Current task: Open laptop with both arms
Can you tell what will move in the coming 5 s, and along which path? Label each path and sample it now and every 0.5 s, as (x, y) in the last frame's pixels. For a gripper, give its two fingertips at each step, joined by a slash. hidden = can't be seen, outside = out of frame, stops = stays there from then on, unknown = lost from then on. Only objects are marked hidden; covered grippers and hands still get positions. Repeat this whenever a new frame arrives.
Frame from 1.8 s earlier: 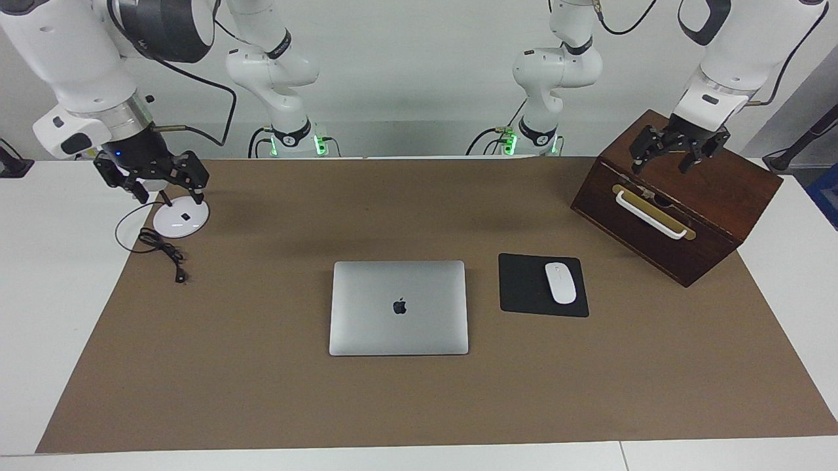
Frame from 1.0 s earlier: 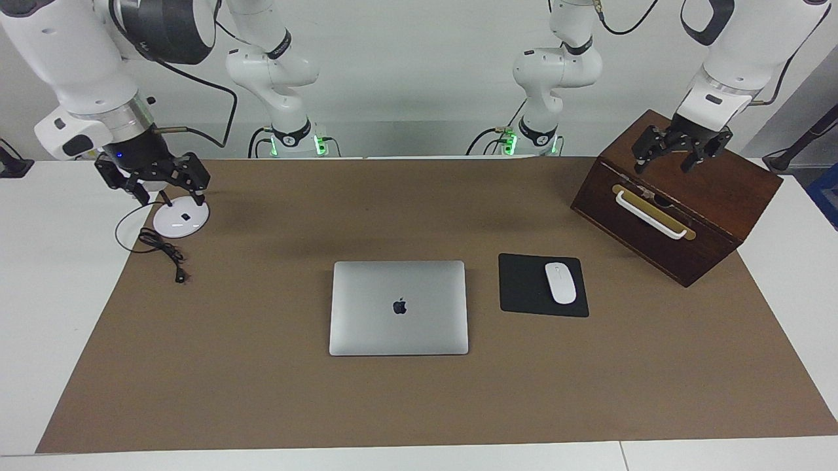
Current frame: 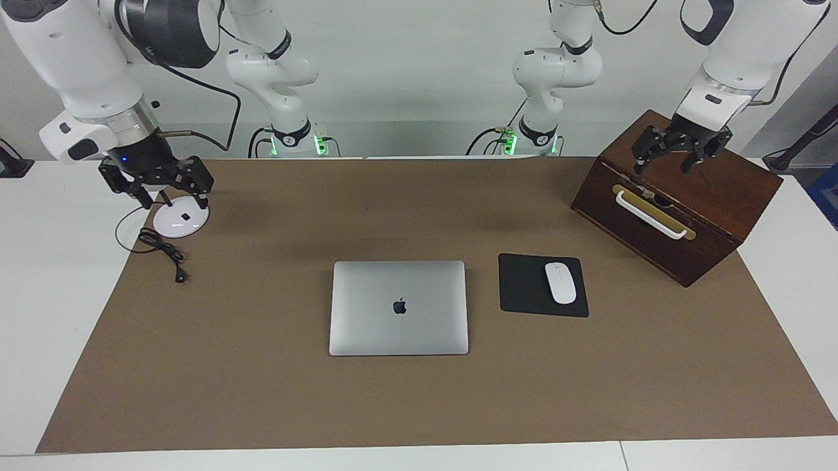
robot's left gripper: (640, 170)/(683, 168) (634, 171)/(677, 168) (634, 171)/(677, 168) (634, 172)/(677, 168) (634, 172)/(676, 168) (634, 172)/(676, 168) (628, 172)/(671, 169) (623, 172)/(665, 169) (624, 174)/(662, 170) (639, 178)/(641, 178) (638, 189)/(638, 189)

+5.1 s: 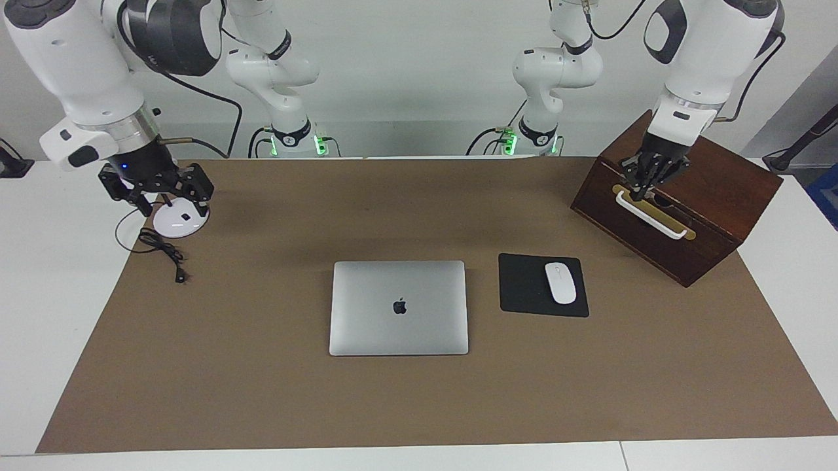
robot's left gripper: (636, 196)/(637, 196) (597, 216)/(597, 216) (543, 230)/(543, 231) (506, 233)/(506, 233) (483, 239)/(483, 239) (472, 249)/(472, 249) (469, 258)/(469, 258) (464, 267)/(464, 267) (461, 273)/(462, 273) stops
robot's right gripper: (150, 213)/(202, 213) (150, 213)/(202, 213) (147, 216)/(200, 216) (159, 240)/(210, 239) (160, 244)/(211, 243) (205, 246)/(254, 248) (262, 248)/(300, 256) (310, 258)/(340, 267) (335, 278)/(357, 287) (353, 283)/(367, 292) (366, 273)/(380, 288)

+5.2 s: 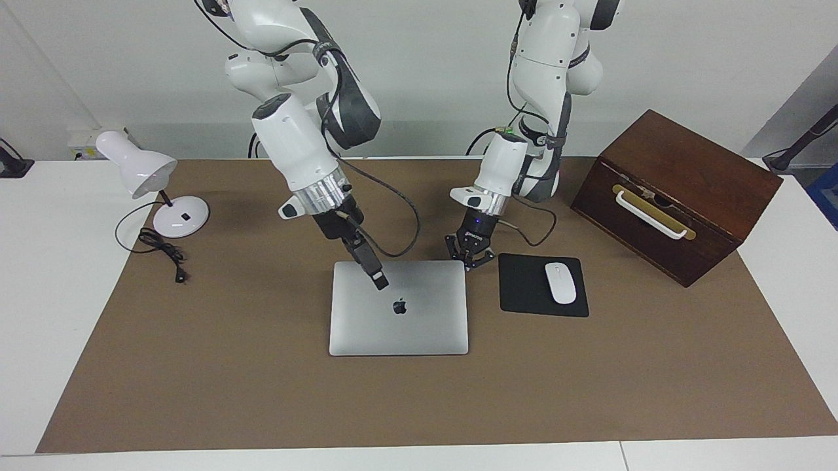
robot's right gripper: (369, 270)/(382, 286) (403, 255)/(417, 271) (407, 258)/(418, 273) (411, 258)/(422, 270) (405, 259)/(415, 271) (404, 259)/(413, 272) (403, 266)/(413, 279) (405, 268)/(415, 281) (405, 266)/(415, 283) (393, 270)/(405, 290) (377, 274)/(390, 295)

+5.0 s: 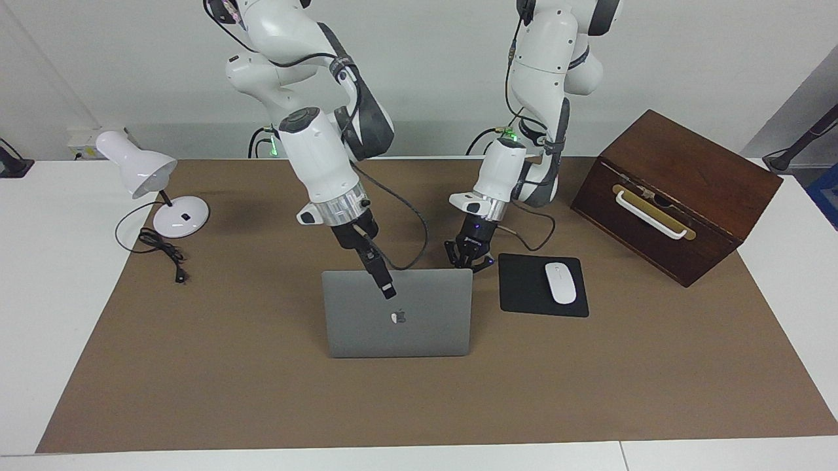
robot's left gripper: (458, 285)/(458, 285) (458, 285)/(458, 285) (458, 285)/(458, 285) (458, 285)/(458, 285) (458, 285)/(458, 285) (458, 285)/(458, 285) (458, 285)/(458, 285) (458, 285)/(458, 285) (458, 285)/(458, 285) (455, 291)/(455, 291) (474, 279)/(474, 279)
robot's right gripper: (378, 274)/(390, 295) (372, 282)/(385, 305) (370, 290)/(383, 315) (367, 299)/(381, 324) (359, 301)/(374, 328) (352, 308)/(367, 336) (347, 315)/(362, 343) (347, 322)/(362, 350) (338, 302)/(354, 331) (291, 263)/(314, 286) (203, 234)/(254, 238)

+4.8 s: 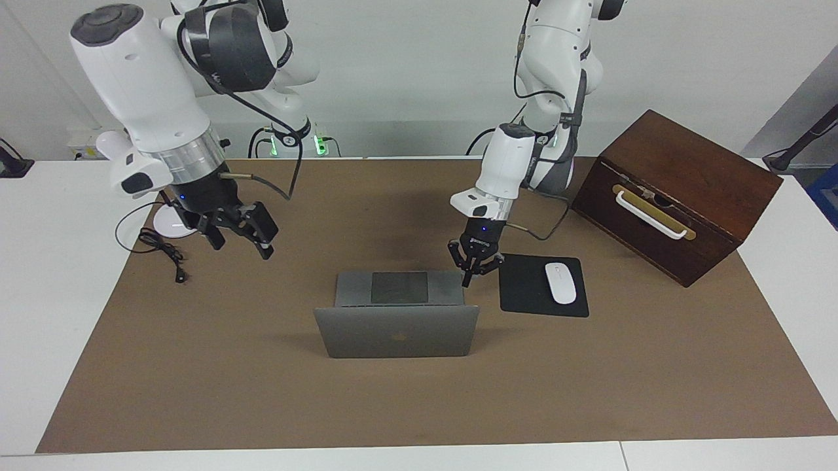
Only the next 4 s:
robot's left gripper: (466, 287)/(466, 287) (496, 262)/(496, 262) (549, 230)/(553, 231) (600, 196)/(635, 200) (651, 173)/(697, 176) (662, 170)/(706, 171) (647, 173)/(692, 173) (637, 182)/(681, 181) (639, 172)/(683, 171)
robot's right gripper: (224, 246)/(268, 256) (169, 222)/(228, 217) (155, 208)/(211, 202) (173, 193)/(225, 189) (175, 192)/(226, 189) stops

